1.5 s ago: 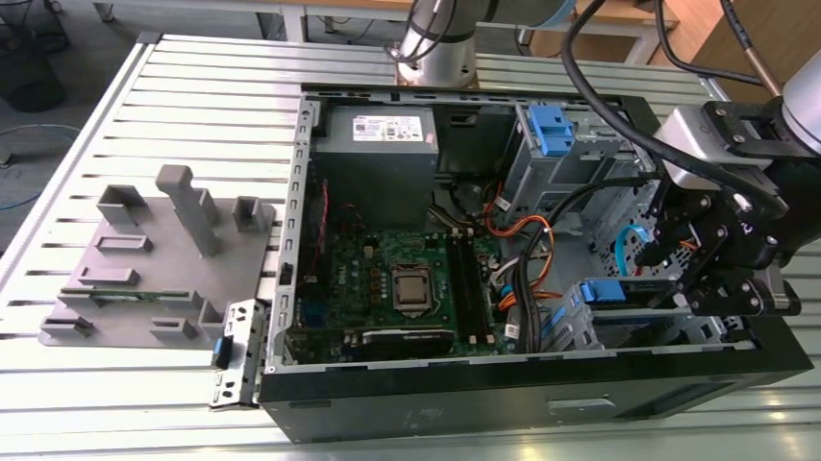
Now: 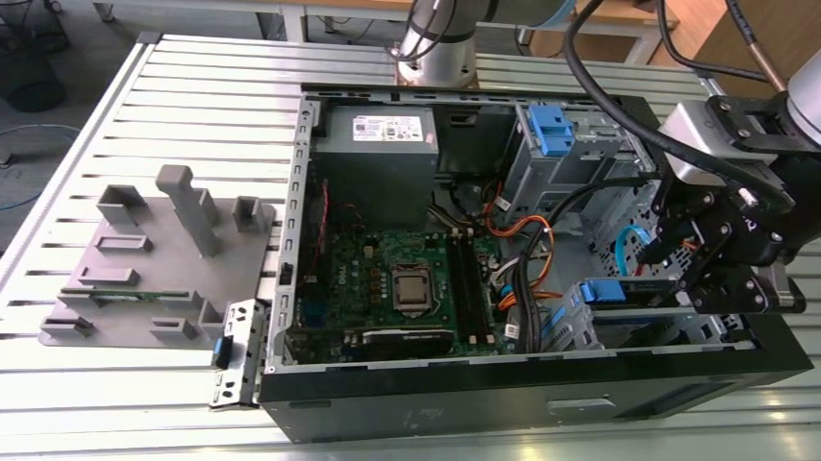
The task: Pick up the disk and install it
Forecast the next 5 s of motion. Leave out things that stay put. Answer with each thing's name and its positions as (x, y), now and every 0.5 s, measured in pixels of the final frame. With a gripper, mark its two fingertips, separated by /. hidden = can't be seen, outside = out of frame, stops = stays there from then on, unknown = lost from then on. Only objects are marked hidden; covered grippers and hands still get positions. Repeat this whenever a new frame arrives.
black robot gripper: (639, 260)/(654, 302) (639, 258)/(655, 301) (640, 256)/(655, 299) (640, 254)/(655, 297) (642, 250)/(658, 292) (645, 245)/(662, 287) (646, 239)/(663, 281) stops

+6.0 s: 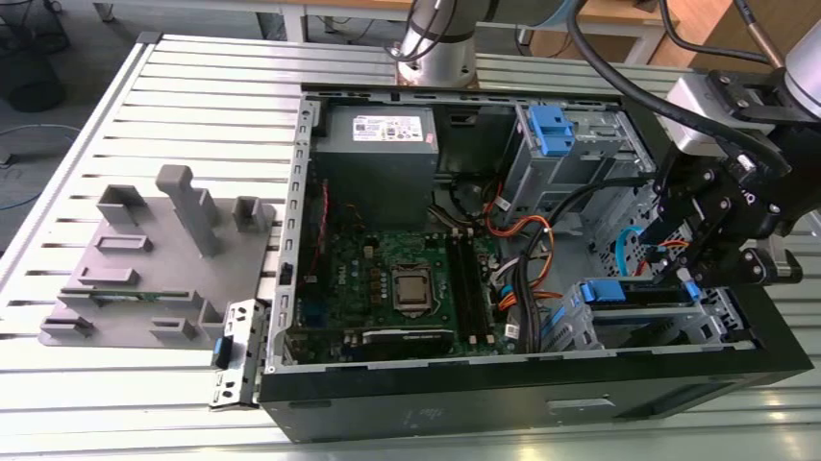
black robot gripper: (640, 239)/(655, 282) (642, 245)/(652, 271) (644, 250)/(649, 260) (644, 251)/(649, 260) (645, 252)/(649, 261) (645, 253)/(649, 261) (644, 255)/(648, 263) (643, 258)/(646, 266) stops

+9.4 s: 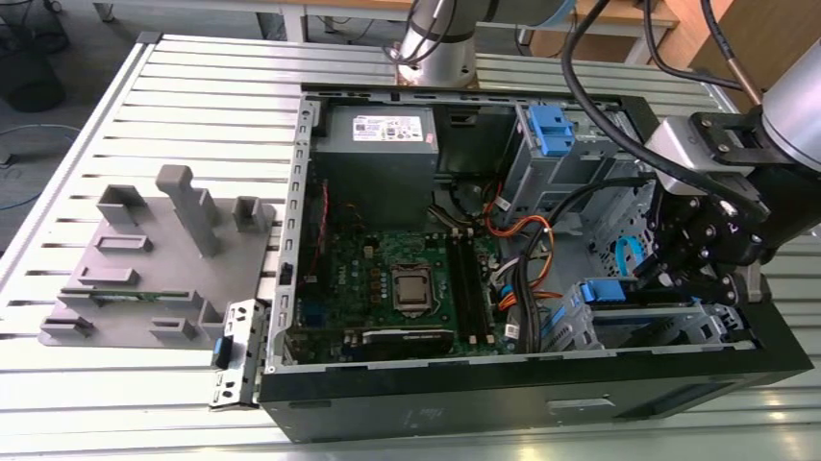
black robot gripper: (635, 270)/(639, 279) (634, 271)/(638, 280) (634, 271)/(638, 280) (633, 269)/(639, 284) (636, 264)/(644, 283) (643, 259)/(650, 278) (648, 254)/(656, 274) (654, 255)/(662, 274) stops

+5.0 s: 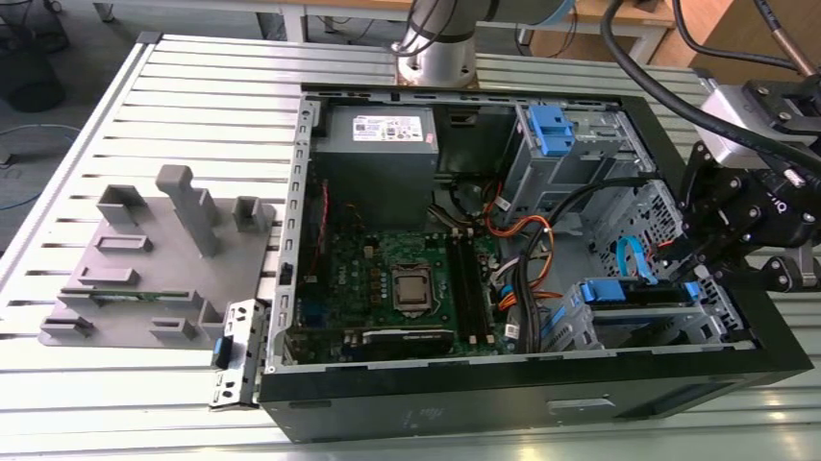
black robot gripper: (659, 255)/(667, 274) (662, 254)/(670, 273) (665, 250)/(672, 270) (666, 247)/(673, 266) (667, 245)/(675, 264) (670, 243)/(677, 262) (675, 242)/(683, 261) (680, 241)/(688, 260) (681, 241)/(689, 260) (683, 239)/(690, 258) (687, 238)/(695, 257)

